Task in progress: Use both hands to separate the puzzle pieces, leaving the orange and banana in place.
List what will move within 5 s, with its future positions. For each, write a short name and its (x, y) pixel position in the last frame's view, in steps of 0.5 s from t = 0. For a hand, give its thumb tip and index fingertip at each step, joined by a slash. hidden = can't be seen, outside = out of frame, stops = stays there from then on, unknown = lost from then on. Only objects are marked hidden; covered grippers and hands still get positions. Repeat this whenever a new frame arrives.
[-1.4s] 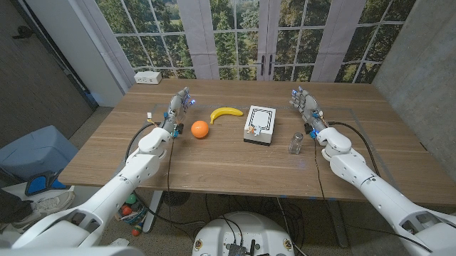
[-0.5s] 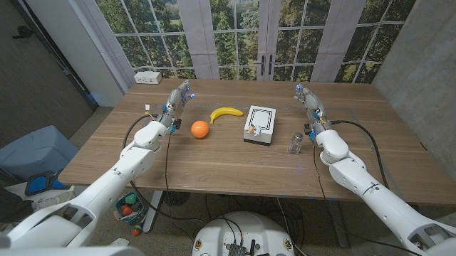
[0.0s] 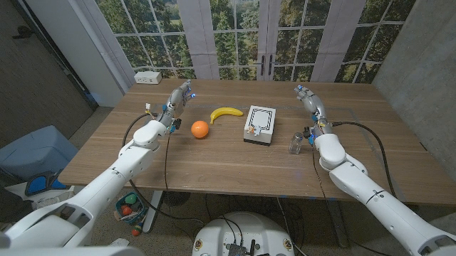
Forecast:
left robot hand: (195, 95)/(190, 80) (195, 94)/(191, 80) (195, 93)/(192, 79) (195, 92)/(193, 78) (196, 92)/(194, 77) (197, 92)/(195, 77) stops
right robot hand: (297, 97)/(296, 87) (294, 98)/(296, 88) (292, 98)/(296, 88) (289, 99)/(295, 89) (285, 104)/(293, 92) (282, 108)/(291, 96) (278, 114)/(286, 101) (273, 120)/(281, 106) (269, 126)/(276, 113) (266, 132)/(272, 118) (266, 136)/(269, 122)

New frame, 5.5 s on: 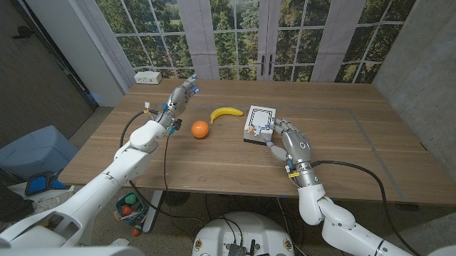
right robot hand: (265, 139)/(266, 126) (265, 142)/(263, 128) (264, 142)/(261, 129) (262, 141)/(259, 129) (260, 138)/(255, 127) (259, 135)/(254, 125) (260, 139)/(255, 128) (256, 136)/(253, 129) (251, 131)/(250, 127) (252, 128)/(251, 125) (254, 123)/(253, 120)

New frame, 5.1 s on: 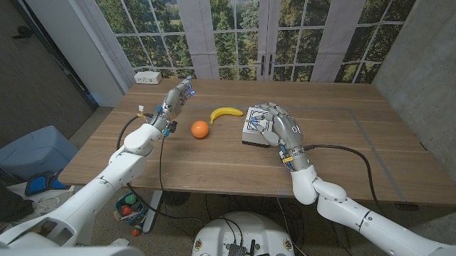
orange puzzle piece: (249, 121) (249, 117) (249, 113) (250, 109) (248, 105) (245, 102) (242, 99) (239, 97) (237, 96) (235, 95) (233, 95)
light blue puzzle piece: (254, 122) (255, 118) (257, 114) (257, 110) (255, 107) (252, 104) (249, 101) (246, 97) (244, 96) (242, 95) (240, 95)
left robot hand: (194, 92)/(191, 77) (195, 90)/(192, 74) (198, 88)/(194, 71) (203, 86)/(198, 70) (209, 88)/(205, 70) (216, 93)/(213, 72) (220, 96)/(218, 77) (222, 98)/(222, 83) (226, 98)/(226, 85) (229, 98)/(230, 87) (232, 96)/(232, 89)
right robot hand: (254, 122)/(253, 119) (255, 119)/(254, 115) (256, 115)/(255, 112) (256, 111)/(256, 108) (255, 108)/(254, 104) (252, 104)/(251, 101) (249, 102)/(248, 98) (246, 99)/(244, 95) (244, 98)/(242, 94) (243, 97)/(241, 93) (241, 97)/(238, 93)

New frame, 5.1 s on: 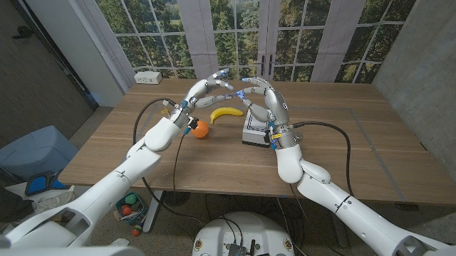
orange puzzle piece: (233, 95) (232, 95) (231, 94) (230, 93) (226, 92) (223, 93) (220, 96) (219, 101) (219, 106) (219, 110) (218, 114)
light blue puzzle piece: (240, 95) (239, 95) (242, 95) (245, 95) (249, 95) (254, 95) (262, 97) (272, 101) (281, 106) (287, 112) (288, 117)
left robot hand: (232, 96)/(232, 89) (233, 96)/(232, 93) (231, 95)/(231, 92) (230, 94)/(229, 91) (226, 93)/(225, 90) (222, 93)/(221, 90) (219, 97)/(218, 94) (217, 101)/(218, 99) (217, 105)/(219, 103) (216, 110)/(219, 108) (216, 113)/(219, 112)
right robot hand: (241, 97)/(238, 92) (240, 96)/(238, 92) (243, 96)/(241, 92) (246, 96)/(244, 92) (249, 96)/(247, 92) (254, 96)/(252, 93) (262, 98)/(261, 94) (272, 101)/(271, 98) (281, 107)/(281, 104) (287, 113)/(287, 110) (288, 118)/(288, 115)

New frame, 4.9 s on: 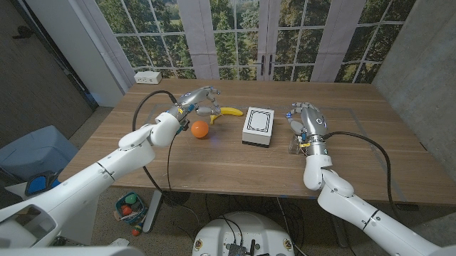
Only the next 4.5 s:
orange puzzle piece: (218, 114) (218, 117) (218, 118) (219, 124) (220, 129) stops
light blue puzzle piece: (288, 116) (286, 120) (286, 122) (284, 126) (282, 131) stops
left robot hand: (216, 112)/(219, 111) (216, 116)/(219, 114) (216, 117)/(220, 116) (220, 112)/(223, 104) (225, 108)/(225, 92) (226, 100)/(222, 81) (221, 89)/(217, 75) (215, 83)/(214, 70) (209, 83)/(206, 69) (202, 84)/(195, 70)
right robot hand: (288, 117)/(288, 114) (286, 122)/(287, 118) (286, 123)/(286, 119) (284, 119)/(287, 113) (282, 114)/(287, 106) (283, 106)/(287, 100) (289, 99)/(288, 95) (294, 97)/(291, 89) (297, 98)/(299, 86) (306, 95)/(311, 86)

